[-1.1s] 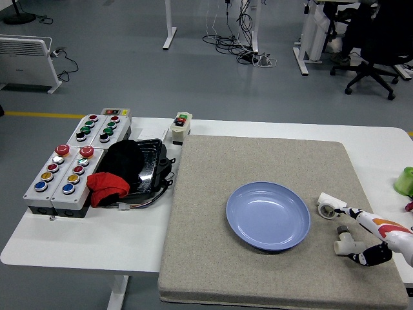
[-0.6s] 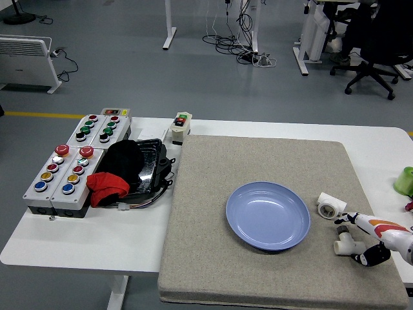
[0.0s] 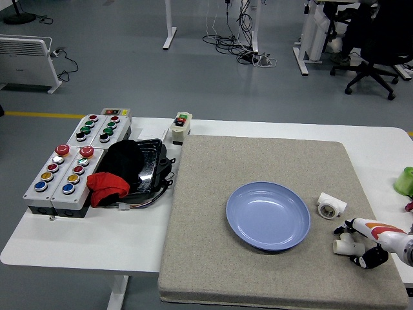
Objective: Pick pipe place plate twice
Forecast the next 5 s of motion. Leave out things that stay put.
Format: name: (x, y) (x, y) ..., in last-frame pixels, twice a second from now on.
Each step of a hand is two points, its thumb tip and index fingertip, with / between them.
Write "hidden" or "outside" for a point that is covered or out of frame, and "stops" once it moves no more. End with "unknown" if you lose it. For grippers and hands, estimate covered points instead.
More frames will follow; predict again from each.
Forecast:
white tee pipe fitting with protruding metal thread: (348, 243) (346, 239) (321, 212) (285, 208) (283, 215) (284, 219) stops
white tee pipe fitting with wide socket: (331, 205) (331, 205) (331, 205) (331, 205) (331, 205) (331, 205) (331, 205) (332, 206) (332, 202) (315, 183) (271, 188)
five-fingered robot hand: (351, 258)/(334, 232) (348, 254)/(333, 230) (322, 227)/(308, 203) (287, 221)/(273, 197) (297, 222)/(285, 193) (319, 216)/(311, 180) (325, 222)/(318, 189) (324, 221)/(316, 191) (322, 216)/(316, 188) (305, 196)/(300, 168) (263, 203)/(254, 174)

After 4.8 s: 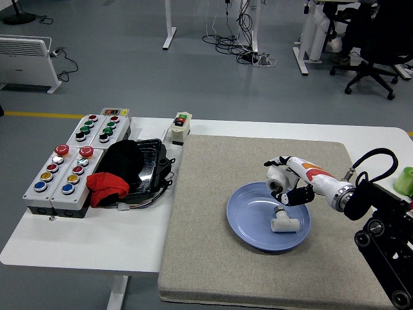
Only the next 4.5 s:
white tee pipe fitting with wide socket: (281, 179) (255, 202) (253, 223) stops
five-fingered robot hand: (272, 194)/(265, 164) (250, 217)/(237, 190) (240, 222)/(233, 183) (295, 173)/(301, 143) (359, 170)/(359, 156) (402, 209)/(386, 175) (412, 229)/(388, 173) (411, 231)/(385, 176) (406, 231)/(380, 177) (404, 230)/(378, 177)

